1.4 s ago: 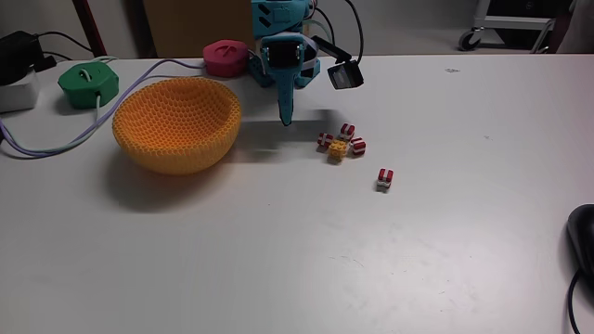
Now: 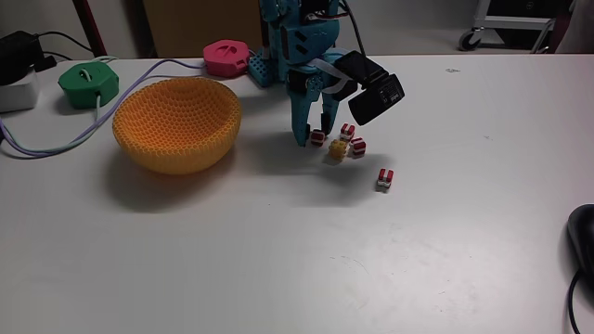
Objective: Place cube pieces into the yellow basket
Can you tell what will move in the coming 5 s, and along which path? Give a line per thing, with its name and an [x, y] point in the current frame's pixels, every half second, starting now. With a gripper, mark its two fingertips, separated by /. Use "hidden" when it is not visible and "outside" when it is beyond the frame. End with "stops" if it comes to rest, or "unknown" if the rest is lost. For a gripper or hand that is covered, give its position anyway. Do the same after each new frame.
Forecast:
red and white cube: [317, 137] [273, 136] [229, 135] [185, 134] [185, 135] [185, 136] [186, 137] [186, 137] [190, 134] stops
yellow cube: [338, 149] [338, 149] [338, 149] [338, 149] [333, 149] [329, 148] [307, 139] [182, 92] [177, 140] stops
teal robot gripper: [303, 146]/[326, 134] [263, 129]/[298, 122] [223, 112]/[270, 110] [184, 95]/[242, 98] [231, 117]/[275, 117] [277, 139]/[308, 136] [297, 150]/[317, 145] [156, 95]/[196, 94] [227, 104]/[287, 104] [295, 131]/[344, 124] [333, 145]/[369, 136]

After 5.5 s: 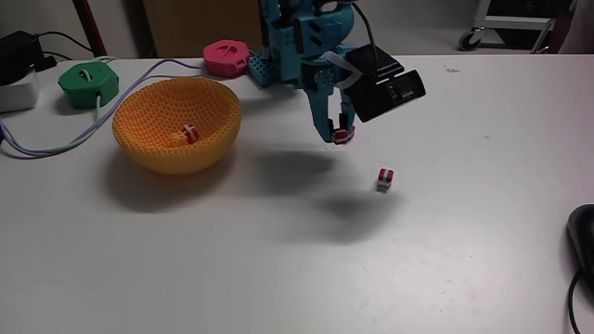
red and white cube: [341, 136] [213, 86] [195, 135] stops
red and white cube: [347, 133] [347, 133] [347, 133] [347, 133] [347, 133] [343, 132] [236, 100] [192, 133] [187, 143] stops
red and white cube: [384, 178] [384, 178] [384, 178] [384, 178] [384, 178] [384, 178] [384, 178] [384, 178] [384, 178] [384, 178] [363, 169]
teal robot gripper: [329, 142]/[347, 135] [200, 91]/[222, 89] [187, 89]/[242, 91] [300, 120]/[346, 113] [324, 140]/[361, 130] [331, 142]/[352, 136] [225, 110]/[244, 107] [180, 98]/[229, 101] [299, 152]/[351, 143] [346, 183]/[392, 171] [347, 183]/[379, 173]

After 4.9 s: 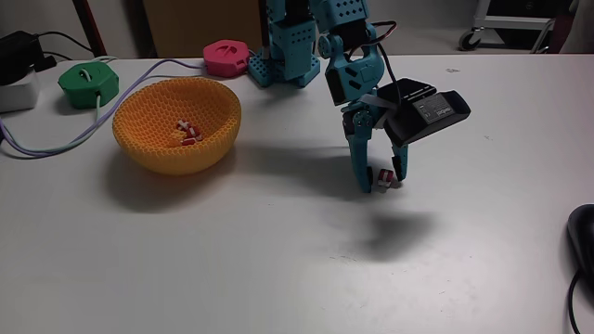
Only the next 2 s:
red and white cube: [384, 178] [277, 133] [192, 119] [162, 139] [162, 139]
teal robot gripper: [368, 193]/[401, 181] [265, 145]/[289, 140] [183, 110]/[216, 111] [203, 104]/[235, 106] [277, 110]/[279, 109]

